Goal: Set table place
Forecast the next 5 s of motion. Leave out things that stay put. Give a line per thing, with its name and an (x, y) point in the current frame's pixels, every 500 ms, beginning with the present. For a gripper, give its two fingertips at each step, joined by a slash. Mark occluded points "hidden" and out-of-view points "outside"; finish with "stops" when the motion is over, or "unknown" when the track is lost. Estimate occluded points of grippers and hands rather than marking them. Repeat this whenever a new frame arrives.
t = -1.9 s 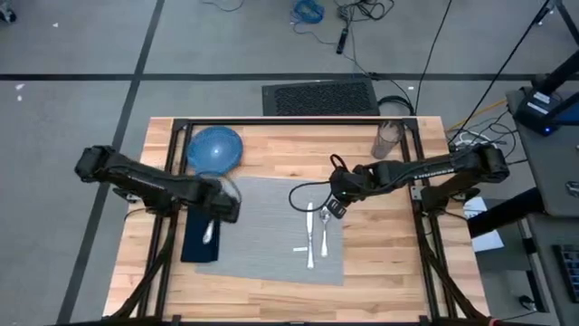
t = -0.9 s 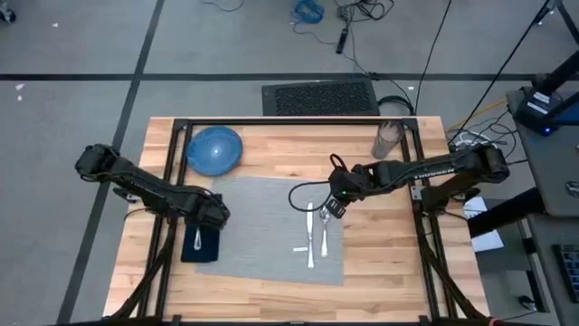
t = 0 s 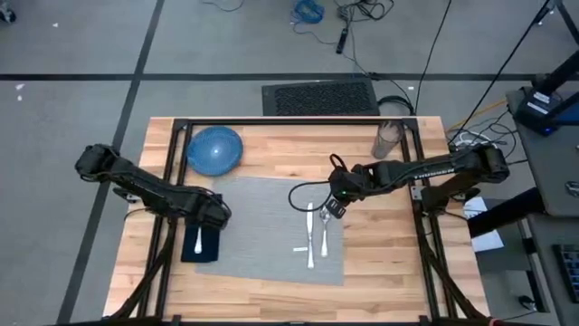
gray placemat: (272, 229) (272, 229) (272, 229) (272, 229) (274, 230) (276, 230) (280, 232) (281, 233) (286, 232) (293, 231) (297, 231)
silver knife: (310, 235) (310, 235) (310, 235) (310, 235) (312, 236) (314, 236) (317, 239) (318, 239) (323, 237) (330, 235) (335, 233)
silver spoon: (325, 230) (325, 230) (325, 230) (325, 230) (327, 230) (328, 231) (332, 233) (333, 234) (338, 231) (345, 229) (350, 226)
left gripper: (199, 222)/(205, 223) (197, 220)/(209, 223) (216, 216)/(228, 223) (230, 210)/(243, 207) (233, 207)/(243, 206) (237, 205)/(242, 204) (240, 204)/(246, 203) (241, 203)/(246, 202) (246, 203)/(252, 202) (253, 203)/(259, 203) (258, 203)/(264, 203)
right gripper: (328, 200)/(338, 209) (328, 200)/(338, 209) (333, 209)/(341, 220) (329, 236)/(334, 250) (332, 244)/(336, 253) (336, 251)/(337, 256) (345, 249)/(346, 256) (339, 255)/(340, 261) (341, 256)/(342, 262) (346, 256)/(347, 261) (350, 255)/(351, 260)

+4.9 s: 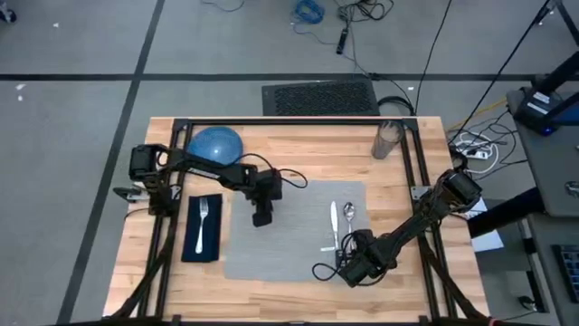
blue plate: (214, 150) (214, 150) (214, 150) (214, 150) (214, 150) (214, 150) (214, 150) (214, 150) (215, 151) (229, 155) (248, 161)
left gripper: (259, 203)/(264, 203) (257, 202)/(263, 202) (255, 201)/(261, 201) (246, 197)/(256, 195) (235, 189)/(246, 185) (227, 184)/(236, 178) (223, 178)/(230, 171) (222, 171)/(229, 163) (222, 165)/(228, 157) (237, 166)/(242, 160) (254, 166)/(260, 159)
right gripper: (350, 255)/(351, 261) (351, 251)/(353, 257) (353, 247)/(354, 253) (339, 233)/(342, 244) (319, 202)/(326, 212) (302, 173)/(310, 182) (297, 165)/(305, 173) (300, 171)/(308, 179) (302, 176)/(310, 183) stops

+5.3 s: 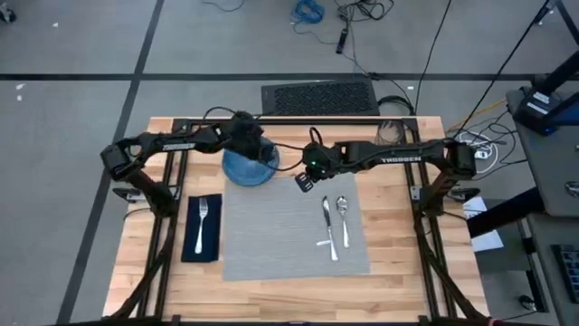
gray placemat: (295, 227) (295, 227) (295, 227) (295, 227) (295, 227) (295, 228) (297, 233) (299, 238) stops
silver knife: (330, 228) (330, 228) (330, 228) (330, 228) (330, 228) (331, 229) (334, 235) stops
blue plate: (251, 160) (251, 160) (251, 160) (252, 160) (256, 159) (266, 161) (276, 172) (280, 204) (277, 236) (280, 241) (282, 238)
left gripper: (253, 162)/(261, 152) (236, 162)/(244, 150) (229, 159)/(235, 147) (228, 160)/(232, 151) (234, 159)/(236, 154) (242, 159)/(243, 156) (250, 170)/(251, 167) (254, 189)/(256, 186) (256, 215)/(259, 212) (260, 219)/(262, 216) (266, 216)/(269, 212)

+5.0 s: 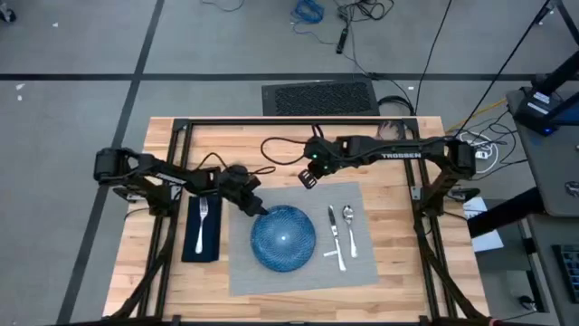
clear drinking glass: (386, 140) (386, 140) (386, 140) (386, 140) (386, 140) (386, 140) (386, 141) (374, 152) (364, 158) (356, 162) (351, 162)
right gripper: (307, 174)/(314, 181) (307, 174)/(314, 181) (307, 174)/(314, 181) (337, 151)/(347, 160) (361, 135)/(373, 148) (372, 129)/(387, 144) (373, 139)/(389, 151) (361, 149)/(377, 161) (352, 154)/(368, 166) (344, 158)/(361, 170) (341, 157)/(359, 170)

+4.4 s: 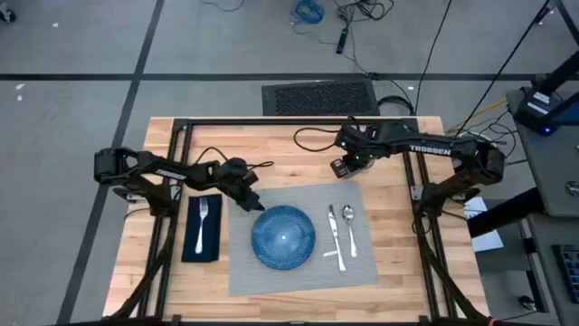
left gripper: (260, 212)/(265, 209) (259, 212)/(265, 210) (259, 212)/(264, 210) (254, 213)/(261, 211) (249, 215)/(258, 213) (246, 211)/(257, 208) (244, 208)/(256, 204) (237, 208)/(251, 204) (233, 209)/(242, 206) (234, 207)/(240, 205) (235, 203)/(241, 201)
right gripper: (345, 158)/(361, 170) (342, 158)/(360, 170) (338, 157)/(358, 170) (346, 171)/(361, 186) (354, 186)/(365, 201) (357, 213)/(365, 230) (361, 229)/(368, 245) (361, 238)/(367, 251) (360, 244)/(364, 252) stops

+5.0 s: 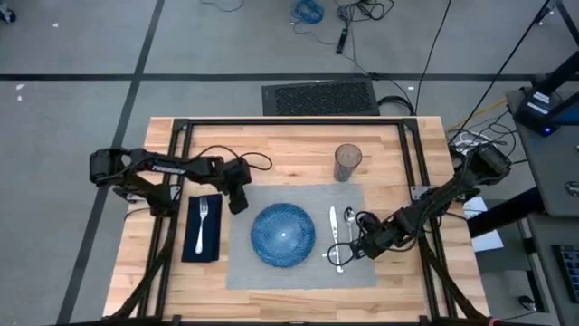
left gripper: (235, 203)/(241, 201) (235, 201)/(243, 199) (234, 199)/(246, 197) (238, 206)/(250, 203) (242, 213)/(253, 210) (243, 214)/(255, 210) (243, 214)/(255, 210) (243, 214)/(255, 210) (244, 214)/(255, 210) (247, 214)/(259, 210) (261, 214)/(273, 209)
right gripper: (360, 246)/(363, 252) (359, 242)/(363, 251) (358, 238)/(364, 250) (349, 227)/(355, 238) (339, 215)/(347, 225) (333, 215)/(342, 223) (330, 218)/(339, 225) (331, 220)/(338, 225) (332, 221)/(337, 225) (331, 219)/(338, 224) (335, 212)/(344, 220)

